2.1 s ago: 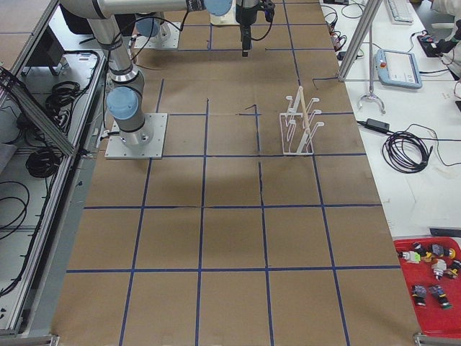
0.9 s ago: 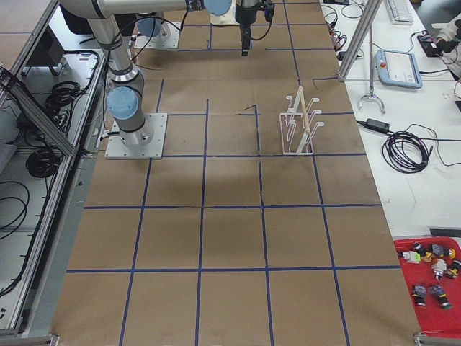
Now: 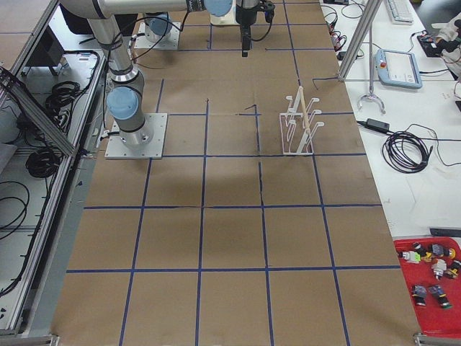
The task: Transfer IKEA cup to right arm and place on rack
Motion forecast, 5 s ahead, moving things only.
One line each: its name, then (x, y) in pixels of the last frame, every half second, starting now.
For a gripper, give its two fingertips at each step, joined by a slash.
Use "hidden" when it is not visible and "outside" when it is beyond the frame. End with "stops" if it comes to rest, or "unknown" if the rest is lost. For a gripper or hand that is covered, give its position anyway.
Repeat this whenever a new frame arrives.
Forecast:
robot's left gripper: outside outside (239, 2)/(239, 10) (239, 9)/(239, 17) (238, 12)/(238, 19) (240, 11)/(240, 17) (243, 10)/(243, 10) outside outside outside outside
robot's right gripper: (244, 43)/(245, 56) (243, 43)/(244, 57) (245, 43)/(245, 57) (246, 39)/(240, 55) (246, 35)/(235, 52) (248, 32)/(235, 48) stops

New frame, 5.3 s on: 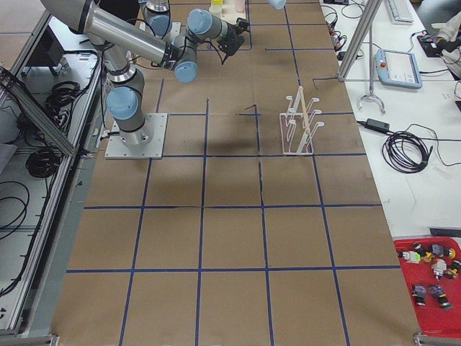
light blue cup: (276, 1) (276, 14) (275, 22) (273, 27) (270, 32) (269, 36) stops
robot's left gripper: outside (268, 14)/(268, 14) (272, 26)/(271, 26) (268, 29)/(268, 29) (263, 32)/(263, 32) stops
robot's right gripper: (249, 32)/(236, 48) (252, 21)/(242, 40) (253, 23)/(242, 41) (257, 32)/(246, 49) (267, 32)/(256, 49) (275, 33)/(262, 49) (275, 34)/(262, 49) (274, 33)/(262, 47) (276, 32)/(263, 46) (277, 32)/(264, 47) (276, 34)/(266, 45)

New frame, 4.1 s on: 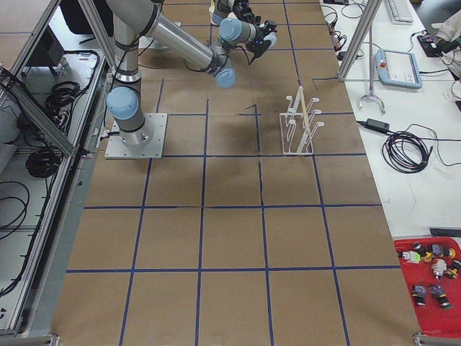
light blue cup: (268, 39) (268, 39) (268, 39) (270, 40) (274, 42) (277, 44) (292, 52) (312, 63) (320, 74) (323, 86) (322, 92)
robot's left gripper: (260, 34)/(260, 35) (260, 34)/(260, 34) (260, 34)/(260, 34) (263, 32)/(261, 32) (268, 30)/(260, 31) (272, 14)/(259, 17) (279, 1)/(268, 4) (293, 4)/(288, 6) (286, 8)/(287, 15) outside/(260, 6) outside
robot's right gripper: (276, 32)/(263, 46) (277, 33)/(264, 47) (276, 34)/(266, 44) (276, 34)/(266, 44) (277, 33)/(268, 44) (283, 37)/(274, 49) (296, 45)/(293, 60) (316, 56)/(319, 69) (331, 73)/(336, 85) (330, 82)/(335, 94) (326, 88)/(330, 99)

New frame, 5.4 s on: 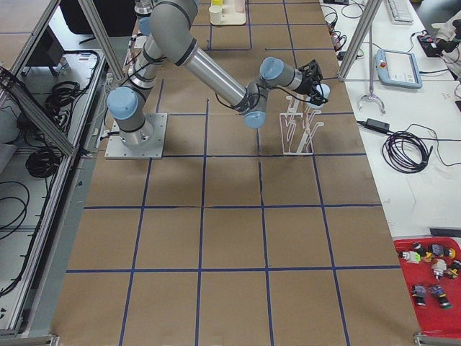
light blue cup: (319, 95) (314, 108) stops
robot's left gripper: outside outside outside outside/(220, 3) (218, 7)/(218, 14) (217, 10)/(218, 17) (216, 13)/(216, 16) (218, 11)/(218, 12) outside outside outside
robot's right gripper: (324, 90)/(327, 102) (322, 87)/(327, 103) (324, 84)/(329, 100) (327, 63)/(334, 79) (319, 44)/(323, 63) (306, 35)/(304, 57) (294, 18)/(288, 40) (288, 25)/(279, 46) (288, 30)/(279, 50) stops

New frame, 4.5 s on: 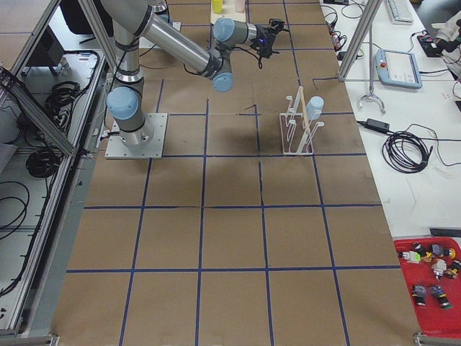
white cup: hidden hidden hidden (275, 5) (274, 20) (273, 27) (271, 29) (270, 31) stops
robot's left gripper: outside outside outside (268, 6)/(268, 6) (265, 19)/(265, 19) (263, 33)/(263, 33) stops
robot's right gripper: (289, 32)/(279, 52) (288, 34)/(279, 53) (288, 33)/(279, 53) (289, 30)/(280, 50) (289, 27)/(281, 48) (287, 27)/(279, 47) (285, 34)/(275, 52) (281, 38)/(270, 54) (280, 31)/(269, 48) (279, 28)/(268, 45) (280, 27)/(270, 43)

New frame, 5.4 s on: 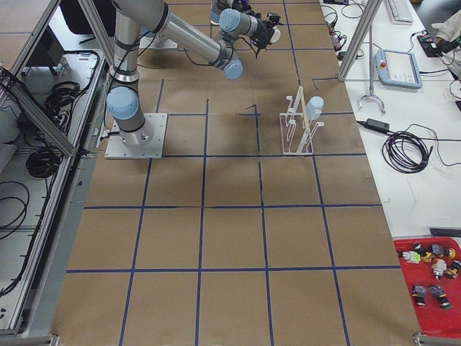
white cup: (272, 33) (272, 33) (272, 33) (272, 33) (274, 33) (280, 38) (297, 56) (315, 73) (331, 92) (329, 101) (328, 109)
robot's left gripper: (262, 32)/(262, 32) (262, 32)/(262, 32) (263, 32)/(262, 32) (266, 29)/(260, 31) (269, 23)/(257, 28) (268, 12)/(256, 15) (279, 6)/(270, 9) (290, 9)/(288, 14) (278, 13)/(278, 21) outside/(264, 7) outside
robot's right gripper: (282, 26)/(272, 43) (281, 30)/(273, 42) (280, 29)/(273, 41) (280, 29)/(273, 41) (280, 29)/(274, 40) (288, 30)/(283, 42) (307, 48)/(305, 62) (322, 71)/(325, 82) (339, 89)/(343, 100) (341, 100)/(345, 111) (338, 106)/(342, 117)

